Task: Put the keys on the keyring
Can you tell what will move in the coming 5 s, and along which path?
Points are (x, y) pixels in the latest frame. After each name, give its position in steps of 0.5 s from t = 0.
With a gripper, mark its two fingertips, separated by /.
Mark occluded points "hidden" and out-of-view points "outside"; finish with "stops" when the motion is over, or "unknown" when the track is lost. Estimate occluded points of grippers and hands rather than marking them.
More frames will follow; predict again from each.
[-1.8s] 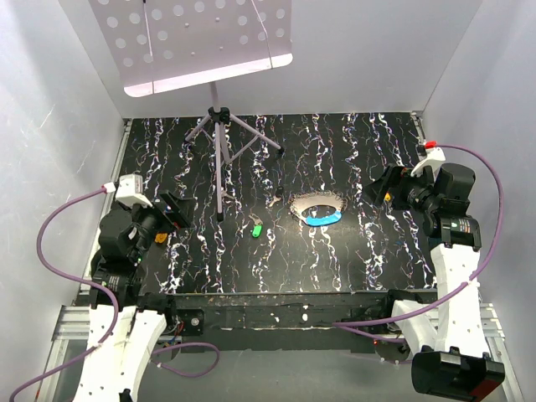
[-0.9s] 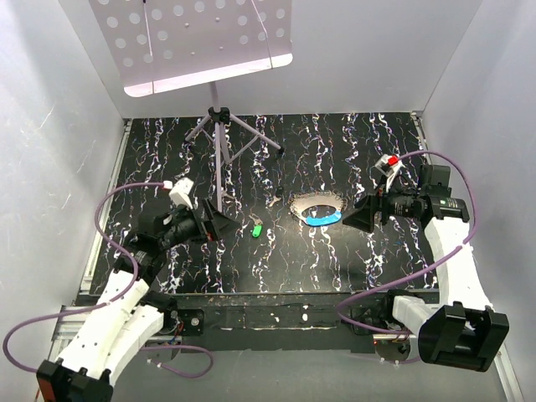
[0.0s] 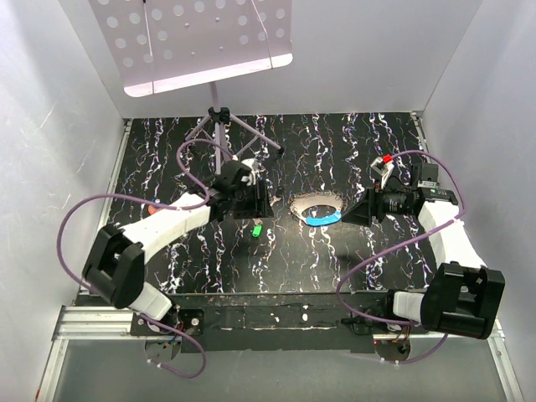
key with green tag: (256, 226) (256, 226) (256, 226) (256, 226) (256, 226) (256, 226) (255, 226) (256, 225) (269, 230) (287, 239) (296, 245)
robot's left gripper: (256, 216)/(272, 215) (259, 220)/(267, 219) (256, 222)/(265, 220) (256, 224)/(264, 222) (258, 223)/(264, 222) (259, 224)/(263, 224) (260, 224)/(261, 224) (258, 224)/(259, 224) (267, 230)/(269, 230) (286, 235)/(286, 236) (297, 243)/(297, 245)
robot's right gripper: (342, 217)/(349, 210) (343, 216)/(349, 210) (343, 216)/(349, 210) (343, 217)/(349, 211) (343, 217)/(349, 211) (343, 217)/(349, 211) (343, 217)/(349, 211) (343, 217)/(349, 211) (343, 218)/(348, 211) (325, 242)/(323, 228) (315, 247)/(311, 232)

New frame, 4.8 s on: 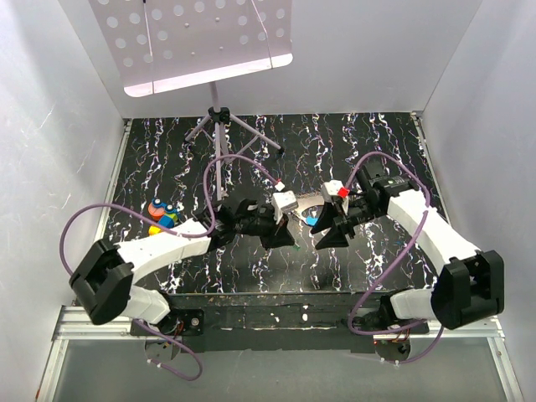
key with green tag: (295, 245) (298, 245) (300, 245) (303, 245) (306, 244) (319, 239) (314, 241) (303, 241) (298, 238) (297, 235) (294, 238)
robot's left gripper: (294, 242)/(294, 243) (298, 244)/(298, 245) (301, 242)/(301, 243) (302, 240)/(302, 241) (302, 240)/(302, 241) (268, 226)/(279, 255) (274, 219)/(285, 244) (284, 228)/(288, 244) (292, 227)/(295, 239) (287, 229)/(290, 240) (278, 236)/(281, 244)
robot's right gripper: (315, 246)/(311, 232) (314, 245)/(310, 231) (310, 246)/(306, 238) (307, 244)/(305, 239) (305, 242)/(305, 242) (320, 243)/(320, 243) (319, 243)/(319, 243) (302, 238)/(302, 238) (300, 235)/(300, 235) (298, 233)/(298, 233) (295, 235)/(295, 235)

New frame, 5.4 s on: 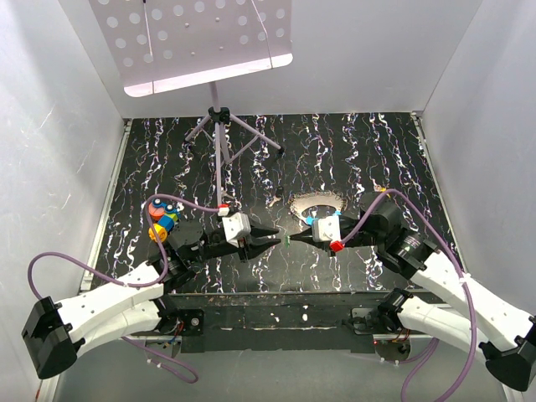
key with green tag: (288, 240) (283, 240) (281, 239) (277, 239) stops
robot's right gripper: (289, 237)/(289, 237) (285, 238)/(285, 238) (282, 236)/(282, 236) (278, 236)/(278, 236) (276, 234)/(276, 234) (276, 235)/(276, 235) (276, 235)/(276, 235) (276, 235)/(276, 235) (277, 239)/(276, 230) (276, 240)/(276, 235) (276, 239)/(276, 239)

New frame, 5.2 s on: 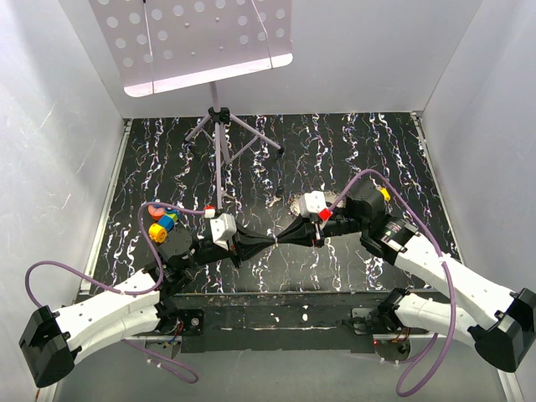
key with green tag: (276, 241) (294, 243) (312, 245) (328, 252) (337, 260) (321, 252) stops
robot's left gripper: (274, 238)/(275, 240) (274, 239)/(275, 240) (255, 220)/(264, 239) (242, 214)/(263, 239) (242, 216)/(262, 240) (240, 217)/(260, 241) (238, 218)/(259, 242) (238, 219)/(259, 243) (238, 219)/(258, 243) (243, 220)/(263, 241) (250, 218)/(271, 227)
robot's right gripper: (276, 240)/(276, 239) (276, 240)/(276, 240) (294, 233)/(294, 233) (341, 259)/(341, 259) (334, 249)/(334, 249) (317, 244)/(317, 244) (313, 244)/(313, 244) (313, 245)/(314, 244) (313, 238)/(318, 232) (318, 217)/(322, 212) (327, 206)/(333, 203)

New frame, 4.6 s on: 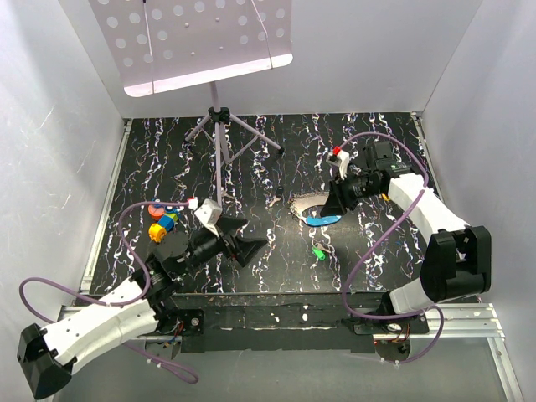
robot's left gripper: (246, 220)/(267, 238) (247, 217)/(267, 222) (246, 222)/(267, 220) (240, 220)/(262, 219) (239, 220)/(260, 219) (240, 220)/(261, 219) (240, 220)/(261, 220) (252, 221)/(267, 219) (272, 223)/(284, 221) (280, 223)/(291, 224) (290, 219)/(297, 221)
robot's right gripper: (320, 214)/(324, 210) (333, 201)/(340, 200) (344, 192)/(351, 194) (348, 196)/(353, 198) (347, 190)/(352, 192) (346, 184)/(351, 184) (341, 186)/(341, 176) (303, 194)/(303, 192) (341, 193)/(343, 193) stops

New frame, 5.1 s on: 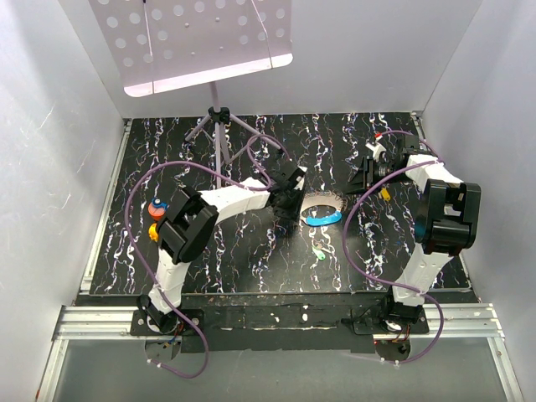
large metal keyring with blue handle: (317, 209) (317, 209) (317, 209) (320, 209) (312, 211) (289, 220) (267, 229) (249, 244) (260, 244) (269, 244) (270, 247)
robot's left gripper: (290, 218)/(297, 220) (291, 212)/(296, 213) (291, 213)/(297, 215) (292, 215)/(293, 215) (282, 209)/(283, 210) (261, 212)/(262, 212) (251, 216)/(253, 217) (251, 223)/(252, 224) (260, 223)/(261, 225) (263, 229)/(263, 230) (263, 230)/(263, 232)
robot's right gripper: (343, 190)/(346, 192) (344, 190)/(346, 192) (343, 190)/(346, 192) (344, 191)/(346, 192) (343, 185)/(345, 185) (312, 184)/(313, 178) (285, 221)/(281, 211) (269, 218)/(265, 209) (267, 222)/(263, 214) (268, 225)/(263, 217) (266, 226)/(264, 221)

